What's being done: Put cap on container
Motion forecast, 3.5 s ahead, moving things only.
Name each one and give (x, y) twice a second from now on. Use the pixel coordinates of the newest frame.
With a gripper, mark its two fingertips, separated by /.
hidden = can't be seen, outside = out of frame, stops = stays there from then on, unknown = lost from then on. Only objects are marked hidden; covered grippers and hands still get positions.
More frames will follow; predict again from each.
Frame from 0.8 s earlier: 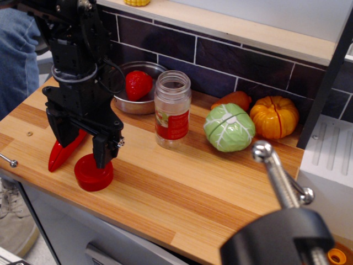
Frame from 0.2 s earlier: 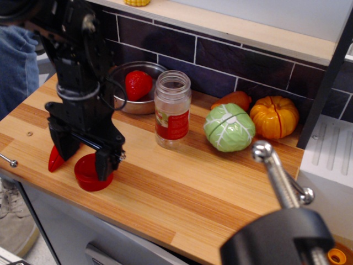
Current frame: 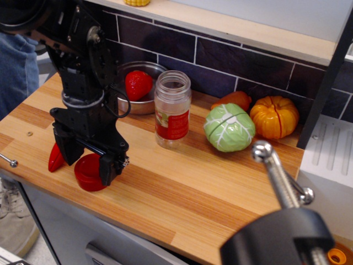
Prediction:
red cap: (94, 172) (97, 165) (112, 127) (127, 89) (158, 76) (185, 70) (181, 71) (178, 71)
black gripper: (72, 163)/(106, 183) (73, 165)/(109, 184) (88, 129)/(129, 143) (102, 93)/(148, 102) (133, 81)/(180, 88) (160, 76)/(207, 82) (157, 77)/(202, 84) (154, 77)/(198, 85)

